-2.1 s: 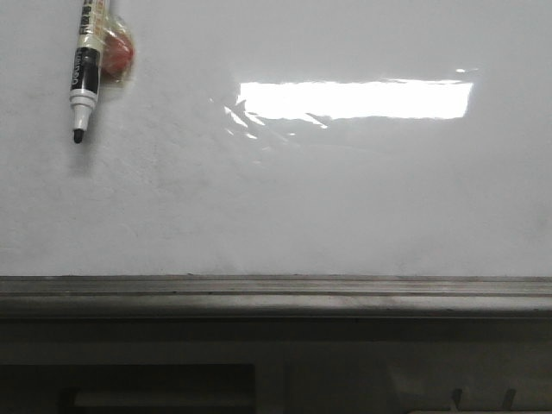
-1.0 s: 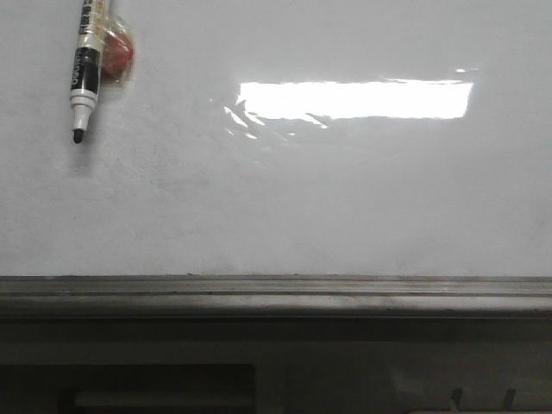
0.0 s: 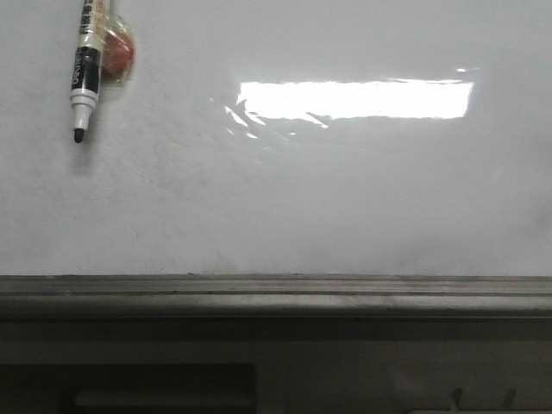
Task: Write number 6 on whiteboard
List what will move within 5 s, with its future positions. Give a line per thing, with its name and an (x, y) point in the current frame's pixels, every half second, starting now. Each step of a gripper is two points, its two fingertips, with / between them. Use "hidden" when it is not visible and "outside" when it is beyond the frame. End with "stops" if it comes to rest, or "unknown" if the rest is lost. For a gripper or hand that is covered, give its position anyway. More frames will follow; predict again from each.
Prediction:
black marker with taped red magnet: (91, 55) (91, 55) (91, 55) (101, 57) (149, 65) (197, 73) (205, 72) (201, 74) (214, 41) hidden (290, 68)
left gripper: outside outside (64, 64)/(28, 92) (112, 64)/(93, 77) (144, 92)/(126, 81) (176, 120)/(159, 85) (183, 120)/(166, 79) (168, 101)/(151, 67) (128, 17)/(105, 3) outside outside
right gripper: outside outside outside outside outside (309, 0)/(324, 17) (240, 7)/(260, 56) (227, 27)/(254, 58) (243, 3)/(271, 26) outside (313, 35)/(337, 54)

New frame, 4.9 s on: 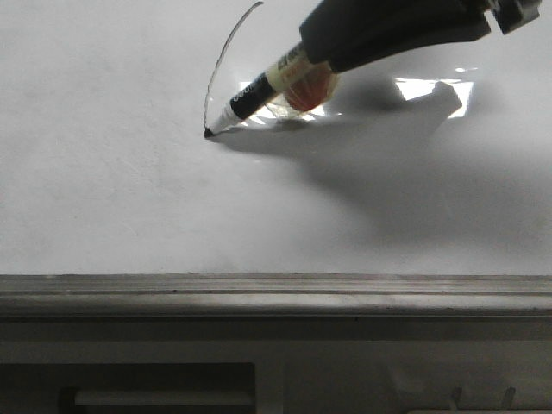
black marker with taped red magnet: (286, 76) (302, 34) (285, 9) (285, 9) (304, 28) (308, 33) (302, 36) (93, 21) (57, 47) (61, 48) (55, 48)
left gripper: outside outside outside (140, 12)/(121, 2) (292, 45)/(269, 26) (316, 58)/(291, 40) (309, 62)/(286, 43) (116, 21)/(93, 29) (74, 62)/(55, 74) (81, 64)/(58, 77) (94, 57)/(41, 73)
right gripper: (309, 41)/(333, 62) (331, 12)/(353, 20) outside outside outside outside outside outside outside outside outside

